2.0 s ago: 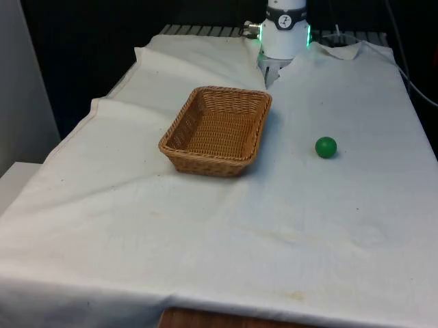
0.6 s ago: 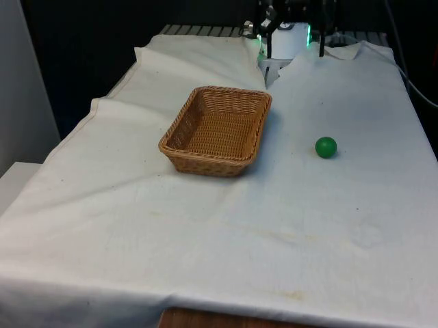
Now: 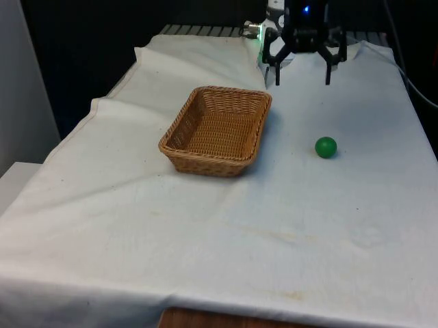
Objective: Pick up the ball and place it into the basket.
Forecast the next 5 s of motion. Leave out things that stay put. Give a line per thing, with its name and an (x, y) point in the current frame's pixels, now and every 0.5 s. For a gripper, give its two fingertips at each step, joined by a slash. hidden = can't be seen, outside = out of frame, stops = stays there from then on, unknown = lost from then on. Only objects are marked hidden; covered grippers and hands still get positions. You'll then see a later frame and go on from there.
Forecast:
green ball: (326, 147) (326, 147) (326, 147) (326, 147) (326, 147) (330, 147) (334, 148) (338, 146) (343, 129) (347, 108) (350, 89)
black two-finger gripper: (278, 85)/(328, 84) (285, 107)/(334, 106) (294, 122)/(342, 121) (305, 137)/(352, 136) (311, 144)/(359, 143) (317, 149)/(355, 148) (322, 154)/(352, 153) (326, 155)/(351, 153) (330, 138)/(357, 136) (334, 118)/(361, 115) (336, 100)/(365, 96)

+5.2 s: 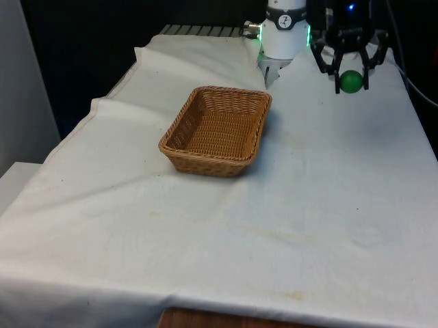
green ball: (351, 81) (344, 67) (321, 63) (294, 64) (269, 66) (245, 67) (222, 74) (217, 90) (213, 104) (211, 114) (209, 123)
black two-finger gripper: (337, 93)/(366, 89) (331, 78)/(360, 74) (307, 74)/(336, 71) (281, 75)/(309, 72) (256, 76)/(283, 75) (231, 76)/(258, 77) (209, 82)/(234, 84) (204, 97)/(228, 100) (200, 110)/(224, 114) (199, 116)/(228, 121) (197, 121)/(232, 128)

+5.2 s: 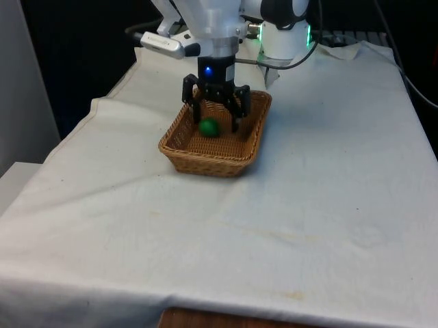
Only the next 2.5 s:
green ball: (209, 127) (204, 127) (200, 126) stops
black two-finger gripper: (196, 123)/(234, 131) (200, 109)/(239, 116) (203, 95)/(243, 101) (216, 81)/(260, 85) (234, 73)/(281, 74) (245, 72)/(294, 71)

